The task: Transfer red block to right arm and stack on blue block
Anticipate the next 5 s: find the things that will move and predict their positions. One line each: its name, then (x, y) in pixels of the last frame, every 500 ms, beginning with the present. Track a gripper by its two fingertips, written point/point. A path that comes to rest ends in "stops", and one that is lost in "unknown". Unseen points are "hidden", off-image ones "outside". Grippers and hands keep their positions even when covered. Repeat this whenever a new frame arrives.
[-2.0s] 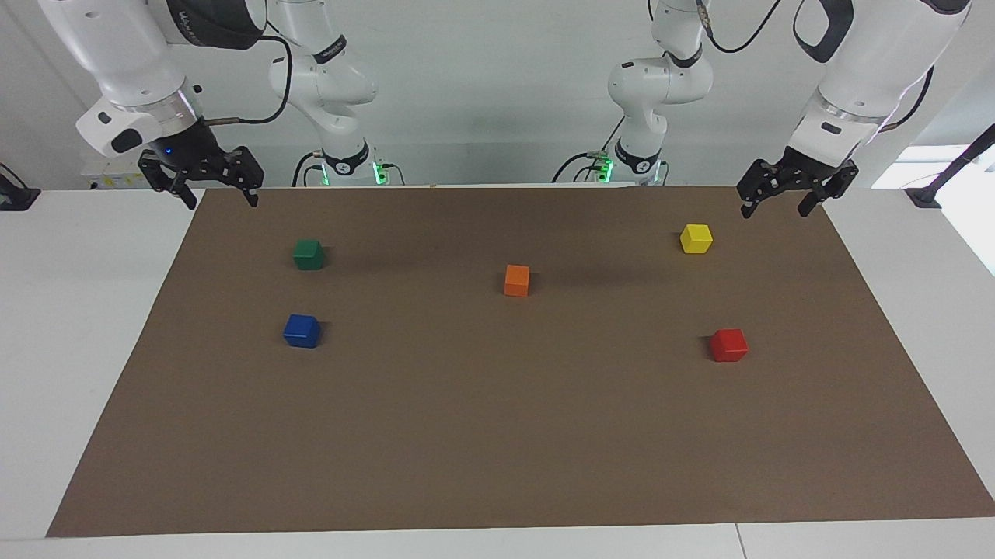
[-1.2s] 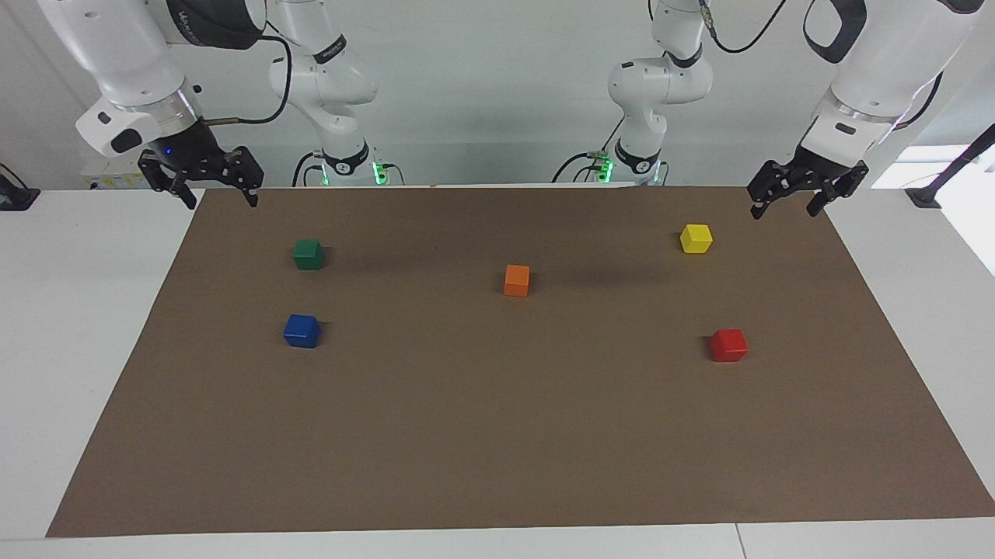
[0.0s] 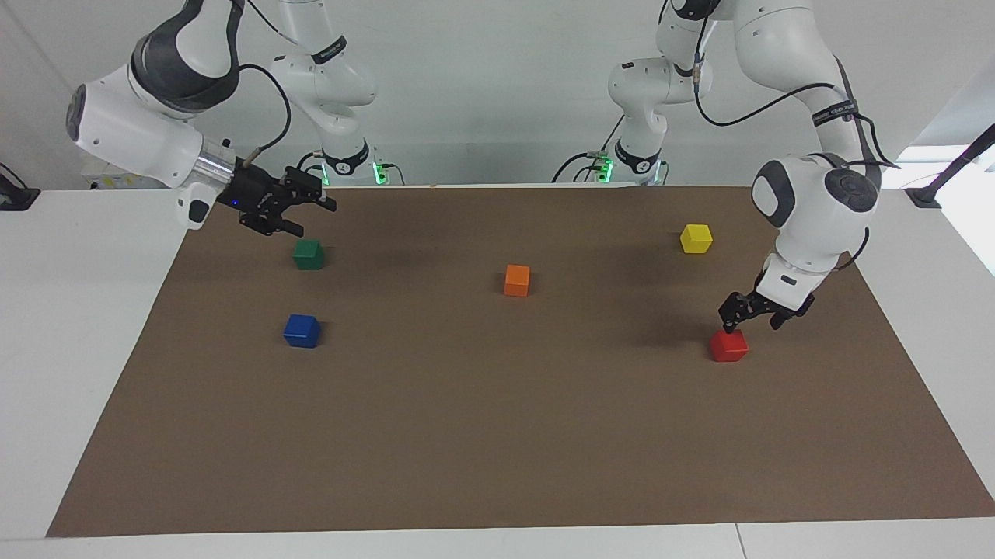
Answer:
red block: (728, 345) (728, 345) (727, 345) (721, 330) (685, 245) (619, 213) (558, 185) (546, 185) stops
robot's left gripper: (731, 330)/(774, 325) (716, 344)/(758, 341) (721, 351)/(751, 348) (717, 344)/(738, 339) (689, 250)/(701, 236) (578, 184)/(587, 165) (568, 204)/(564, 180) (556, 200)/(550, 176) (558, 200)/(551, 175) (558, 200)/(551, 175) (588, 207)/(572, 165)
robot's right gripper: (303, 231)/(333, 207) (347, 257)/(363, 230) (390, 244)/(390, 213) (440, 238)/(423, 209) (481, 215)/(452, 189) (528, 211)/(499, 193) (550, 205)/(519, 190) (559, 200)/(527, 185) (563, 196)/(540, 184) (564, 195)/(546, 186) (564, 201)/(548, 191)

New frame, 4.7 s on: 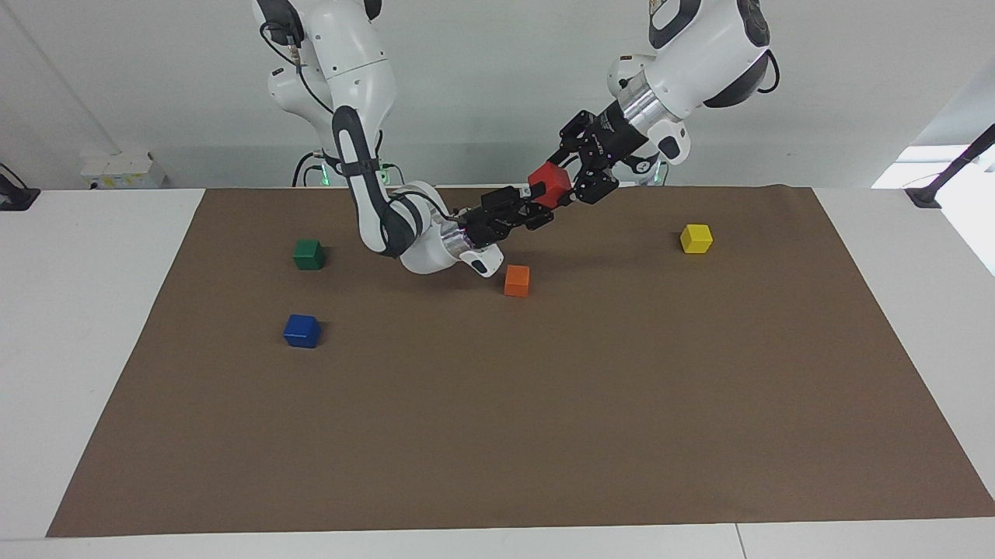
red block: (549, 185) (544, 195) (490, 190) (430, 188) (360, 216) (296, 251) (280, 296) (283, 315) (286, 318) stops
robot's left gripper: (561, 203)/(550, 166) (622, 215)/(606, 177) (693, 249)/(693, 219) (726, 278)/(758, 254) (744, 261)/(786, 243) (732, 240)/(776, 227) (738, 225)/(785, 216) stops
robot's right gripper: (564, 195)/(546, 186) (556, 207)/(544, 195) (509, 195)/(509, 178) (427, 203)/(441, 188) (350, 224)/(376, 216) (282, 260)/(311, 259) (267, 307)/(295, 307) (268, 324)/(296, 326) (274, 328)/(301, 330) (276, 329)/(303, 331) (267, 320)/(312, 325)

